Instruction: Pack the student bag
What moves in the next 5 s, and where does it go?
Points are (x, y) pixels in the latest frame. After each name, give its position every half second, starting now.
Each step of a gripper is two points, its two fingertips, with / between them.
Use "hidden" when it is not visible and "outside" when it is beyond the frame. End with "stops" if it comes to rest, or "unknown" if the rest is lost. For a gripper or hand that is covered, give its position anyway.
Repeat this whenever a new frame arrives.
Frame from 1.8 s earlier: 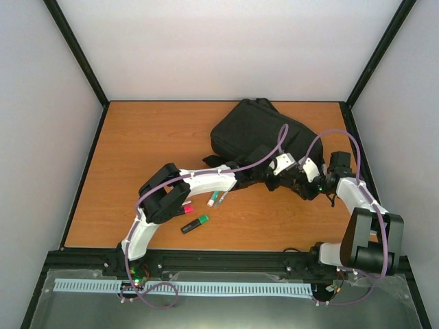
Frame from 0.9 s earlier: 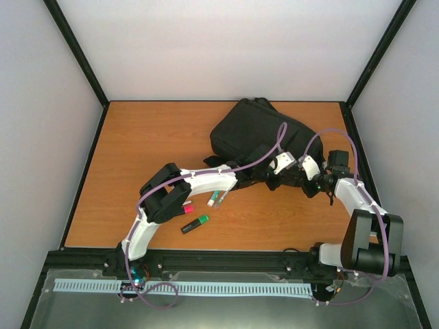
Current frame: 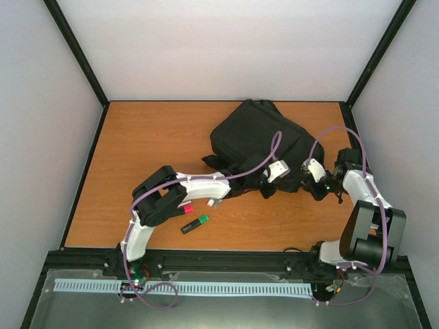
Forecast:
black backpack: (267, 145) (260, 154) (258, 157) (261, 155) (270, 148) (269, 148) (269, 148) (268, 149) (268, 150) stops
robot's left gripper: (283, 183)/(283, 183) (272, 196)/(272, 196) (236, 184)/(254, 193) (232, 169)/(251, 171) (236, 147)/(251, 156) (267, 179)/(274, 195) (278, 184)/(280, 191) (271, 189)/(271, 189) (259, 194)/(259, 194) (250, 191)/(251, 192) (240, 172)/(248, 185)
robot's right gripper: (305, 188)/(305, 188) (306, 193)/(306, 193) (311, 195)/(312, 195) (298, 204)/(299, 204) (289, 196)/(289, 196) (287, 198)/(288, 198) (287, 198)/(287, 198) (298, 196)/(298, 196) (308, 193)/(308, 193) (309, 197)/(309, 197) (304, 198)/(304, 198)

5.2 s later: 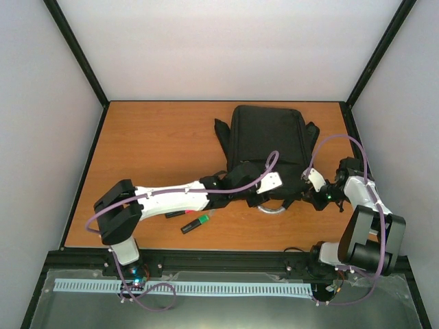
black backpack: (268, 154) (268, 154) (268, 154) (267, 158) (267, 161) (267, 161) (267, 161) (267, 161) (267, 161) (267, 162) (274, 169)
robot's left gripper: (266, 178)/(272, 193) (284, 183)/(290, 197) (290, 186)/(290, 186) (287, 191)/(287, 191) (287, 195)/(287, 195) (284, 188)/(292, 207) (260, 165)/(280, 186) (180, 158)/(208, 161) (191, 154)/(215, 152) (223, 149)/(243, 146) (248, 145)/(267, 146)
robot's right gripper: (303, 199)/(303, 199) (302, 199)/(302, 199) (302, 200)/(302, 200) (311, 194)/(311, 194) (314, 185)/(314, 185) (314, 179)/(321, 176) (314, 176)/(333, 162) (309, 174)/(326, 163) (311, 169)/(327, 166) (305, 172)/(313, 172) (304, 198)/(309, 196)

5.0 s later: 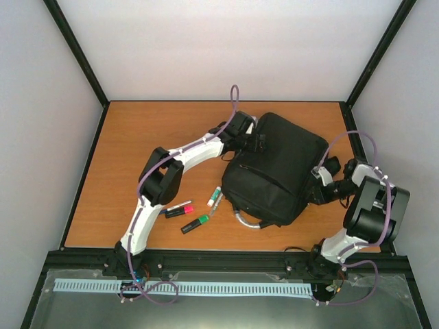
white and green glue stick: (214, 197) (214, 197) (214, 197) hidden hidden hidden hidden hidden (228, 182) (235, 184) (245, 187)
robot's left gripper: (248, 146)/(267, 147) (238, 148)/(261, 151) (195, 175)/(218, 180) (207, 196)/(218, 201) (206, 199)/(217, 204) (203, 194)/(212, 198) (205, 196)/(213, 200) (205, 198)/(209, 200) (220, 189)/(224, 192) (232, 194)/(236, 196) (240, 195)/(243, 197)
robot's right gripper: (304, 199)/(310, 197) (322, 191)/(334, 187) (312, 182)/(325, 177) (290, 176)/(299, 171) (289, 176)/(298, 171) (290, 176)/(299, 171) (290, 177)/(299, 171) (290, 177)/(299, 171) (289, 179)/(299, 172) (275, 188)/(283, 178) (280, 177)/(280, 177)

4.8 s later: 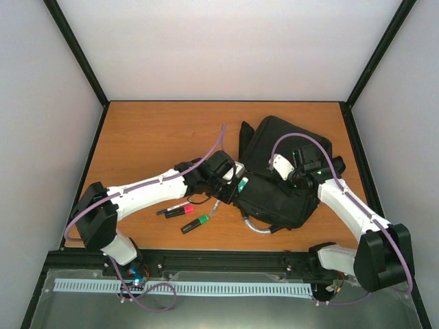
white and green glue stick: (240, 186) (255, 183) (265, 178) (266, 178) (266, 178) hidden hidden hidden hidden hidden hidden
robot's left gripper: (235, 195)/(239, 197) (251, 193)/(255, 195) (261, 177)/(268, 181) (249, 185)/(250, 186) (267, 179)/(267, 179) (267, 176)/(267, 176) (227, 187)/(242, 190) (234, 188)/(247, 190) (231, 185)/(246, 188) (204, 191)/(220, 194) (199, 200)/(212, 204)

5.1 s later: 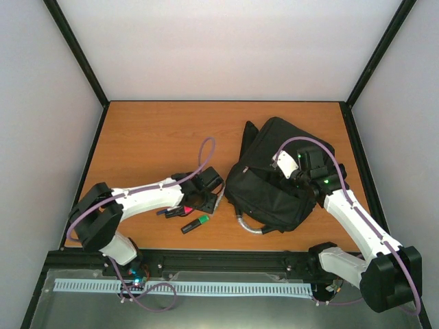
silver pen: (217, 202) (217, 202) (217, 202) (216, 202) (215, 202) (217, 203) (240, 201) (259, 199) (270, 189) (267, 189) (266, 189)
robot's left gripper: (200, 202)/(212, 205) (211, 197)/(221, 201) (213, 197)/(222, 201) (216, 200)/(221, 202) (213, 201)/(217, 202) (210, 200)/(212, 201) (230, 188)/(232, 189) (258, 202)/(260, 203) (268, 188)/(277, 192) (242, 195)/(254, 198) (256, 204)/(267, 207)

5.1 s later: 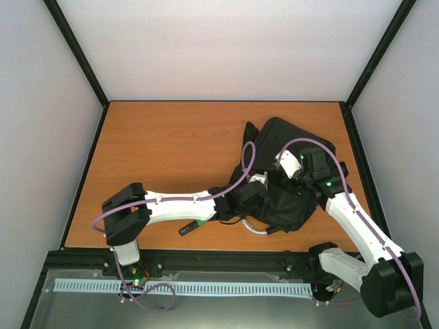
black backpack: (282, 175) (282, 175) (282, 175) (282, 175) (282, 175) (282, 175) (281, 175) (281, 176) (278, 177) (272, 178) (272, 178)
silver pen: (266, 189) (267, 188) hidden hidden (272, 182) (271, 182) (270, 183) (270, 183) (267, 182) (261, 180) (260, 182)
robot's left gripper: (259, 202)/(269, 205) (263, 200)/(263, 200) (267, 190)/(268, 191) (269, 186)/(275, 189) (255, 186)/(270, 190) (259, 195)/(259, 195) (269, 180)/(269, 180) (263, 177)/(275, 177) (245, 190)/(259, 194) (236, 195)/(249, 202) (250, 191)/(250, 191)
robot's right gripper: (283, 172)/(283, 172) (283, 172)/(283, 172) (283, 172)/(283, 172) (283, 172)/(283, 172) (282, 172)/(282, 172) (282, 172)/(282, 172) (282, 172)/(282, 172) (282, 172)/(282, 172) (275, 167)/(275, 167) (270, 167)/(270, 167) (271, 167)/(271, 167)

